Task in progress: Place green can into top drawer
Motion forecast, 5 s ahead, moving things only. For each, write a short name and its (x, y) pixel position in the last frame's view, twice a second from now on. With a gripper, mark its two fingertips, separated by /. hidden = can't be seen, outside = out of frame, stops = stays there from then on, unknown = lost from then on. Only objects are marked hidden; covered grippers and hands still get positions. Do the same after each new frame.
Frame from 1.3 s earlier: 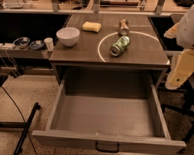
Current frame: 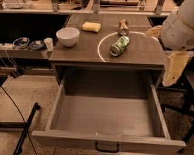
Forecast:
green can: (120, 46) (120, 46) (120, 46) (120, 46) (120, 46) (120, 46) (120, 46) (120, 46) (120, 46) (128, 48) (129, 49)
robot gripper with yellow fingers: (145, 35)/(165, 85) (135, 31)/(161, 79) (126, 27)/(157, 73) (123, 25)/(156, 70) (116, 23)/(153, 59) (108, 22)/(148, 47) (107, 25)/(144, 44) (110, 29)/(145, 46) (115, 38)/(142, 51) (120, 44)/(136, 53) (120, 45)/(135, 54)

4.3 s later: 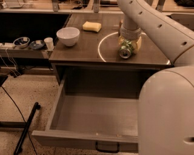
green can: (128, 48) (128, 49) (133, 50) (138, 54) (136, 66) (132, 83) (127, 105) (127, 116) (127, 118) (127, 118) (126, 116)
robot gripper with yellow fingers: (119, 44)/(136, 53) (120, 45)/(136, 53) (124, 46)/(140, 56) (128, 50)/(145, 63) (127, 62)/(142, 75) (125, 77)/(138, 91) (124, 99)/(134, 114) (126, 109)/(130, 126) (127, 111)/(130, 128) (127, 111)/(130, 128) (125, 109)/(129, 129)

